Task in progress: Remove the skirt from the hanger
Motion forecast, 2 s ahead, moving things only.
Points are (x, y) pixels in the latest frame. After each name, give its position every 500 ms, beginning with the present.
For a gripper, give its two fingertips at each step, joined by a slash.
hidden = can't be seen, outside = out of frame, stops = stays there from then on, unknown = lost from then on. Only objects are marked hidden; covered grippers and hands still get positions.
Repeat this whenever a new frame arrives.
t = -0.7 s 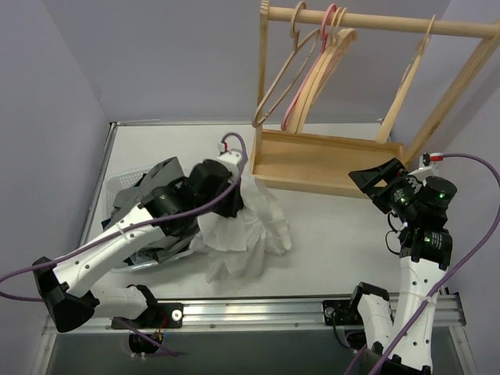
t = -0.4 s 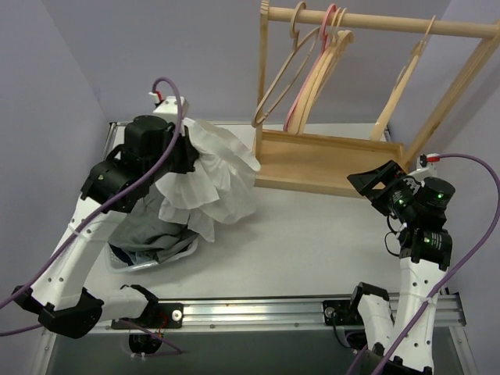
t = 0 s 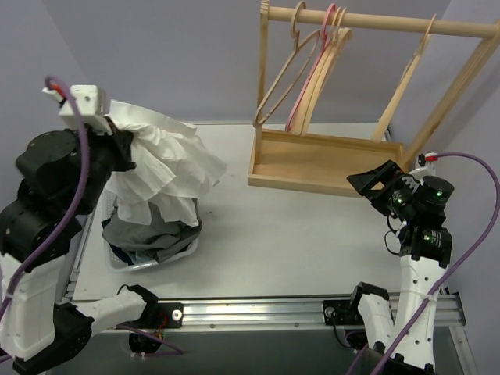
white skirt: (162, 162) (160, 182) (158, 203) (158, 208) (158, 212)
robot's left gripper: (130, 131)/(130, 131) (133, 158)/(134, 158) (157, 192)/(158, 192) (146, 197)/(166, 182) (167, 166)/(190, 155)
robot's right gripper: (350, 177)/(363, 189) (349, 178)/(362, 189) (336, 186)/(351, 196) (327, 200)/(345, 208) (325, 199)/(344, 209)

